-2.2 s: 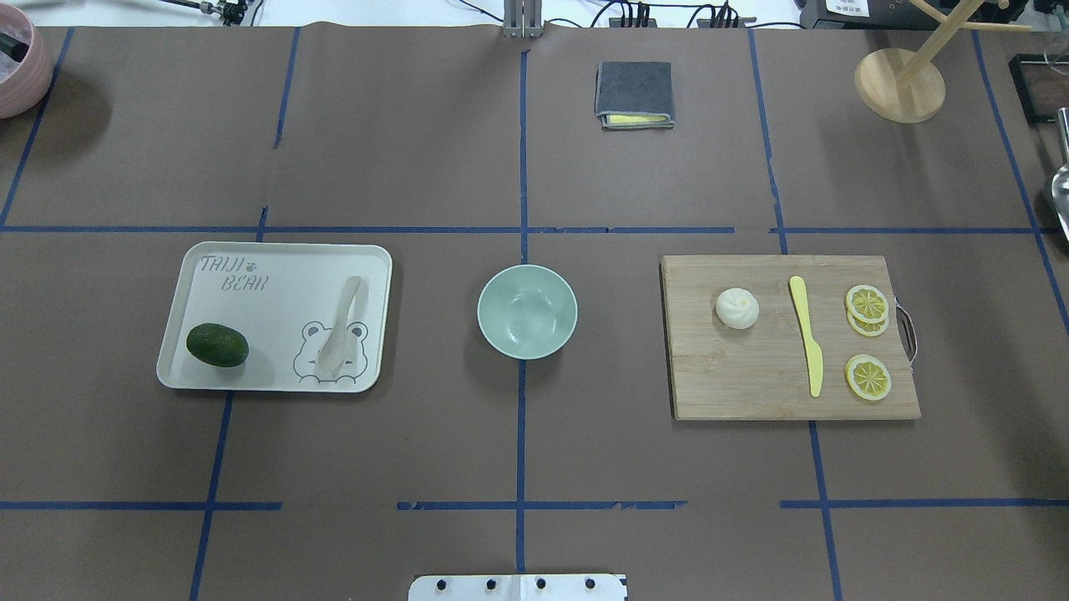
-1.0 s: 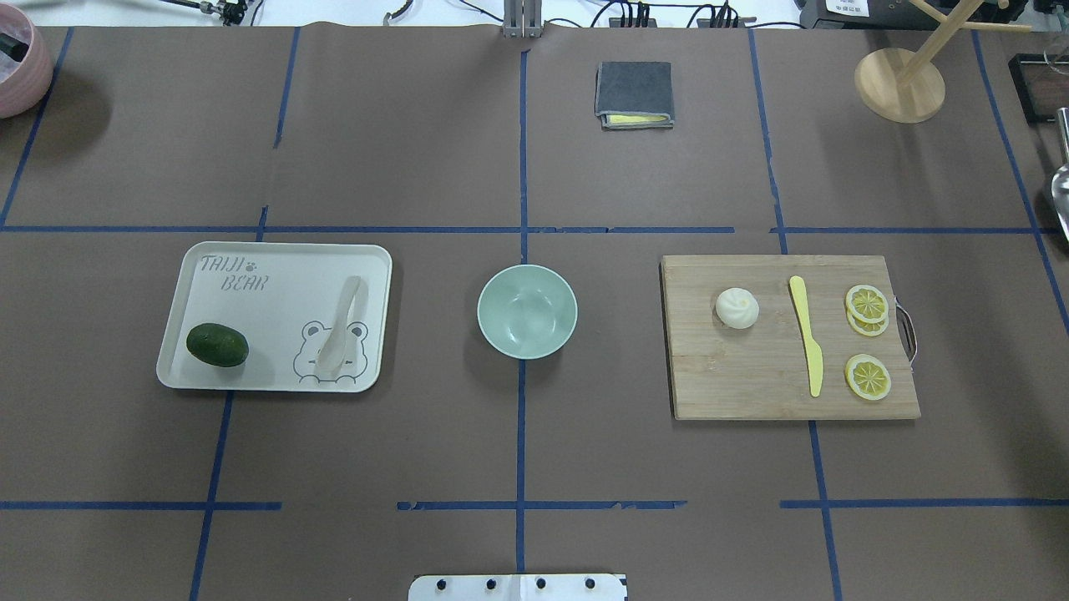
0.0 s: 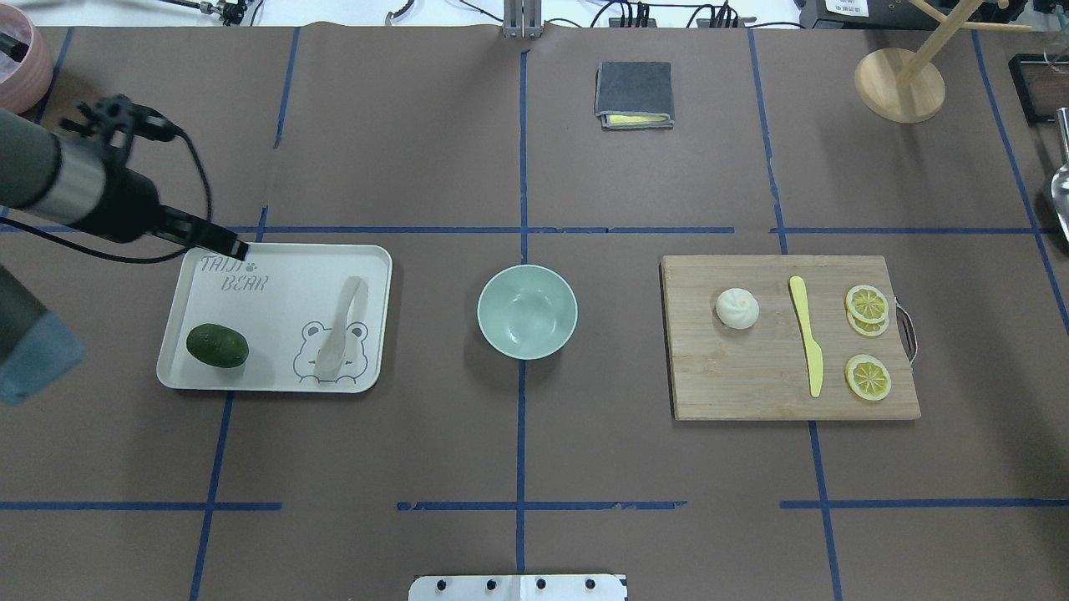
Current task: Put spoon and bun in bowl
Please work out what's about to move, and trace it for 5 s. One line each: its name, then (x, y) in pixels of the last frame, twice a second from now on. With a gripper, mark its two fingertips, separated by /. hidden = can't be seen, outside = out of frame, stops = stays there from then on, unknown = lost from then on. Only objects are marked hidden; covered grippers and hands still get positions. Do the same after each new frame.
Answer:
white soup spoon: (339, 331) (339, 331) (339, 331) (339, 331) (339, 325) (378, 307) (445, 299) (514, 296) (534, 298) stops
robot's left gripper: (193, 238)/(246, 255) (287, 267)/(343, 283) (304, 281)/(359, 299) (323, 291)/(364, 304) (343, 299)/(347, 300) (377, 284)/(381, 285) (487, 263)/(492, 264) (540, 259)/(545, 259) (526, 252)/(540, 253) (451, 225)/(495, 230) (381, 223)/(424, 229)
robot's right gripper: outside outside outside outside outside outside (1066, 267)/outside (986, 280)/(1040, 283) (884, 299)/(943, 304) (757, 317)/(821, 322) (712, 311)/(772, 314)

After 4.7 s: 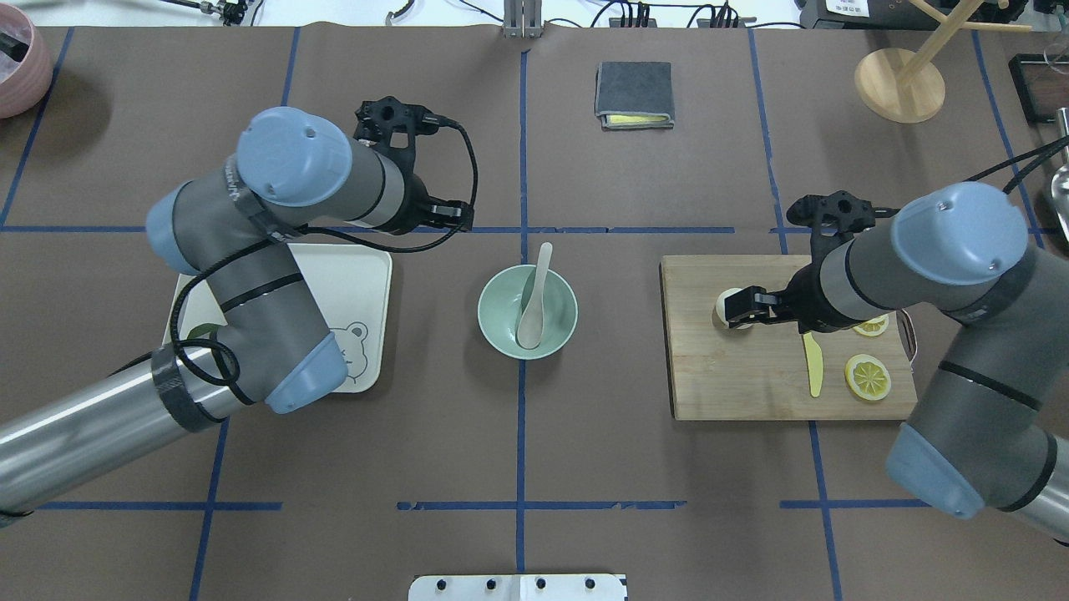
white steamed bun: (737, 309) (737, 309) (737, 309) (733, 309) (684, 307) (613, 316) (539, 326) stops
robot's left gripper: (421, 218)/(465, 224) (375, 225)/(418, 232) (373, 226)/(416, 232) (372, 225)/(415, 231) (340, 213)/(383, 222) (254, 218)/(298, 231) (233, 216)/(278, 229) (180, 206)/(232, 223) outside/(56, 207) outside outside
robot's right gripper: (734, 320)/(798, 325) (708, 306)/(768, 309) (709, 310)/(763, 312) (726, 311)/(748, 311) (684, 308)/(694, 308) (573, 327)/(579, 328) (527, 322)/(533, 324) (515, 309)/(553, 316) (624, 268)/(689, 284) (871, 239)/(939, 243) outside

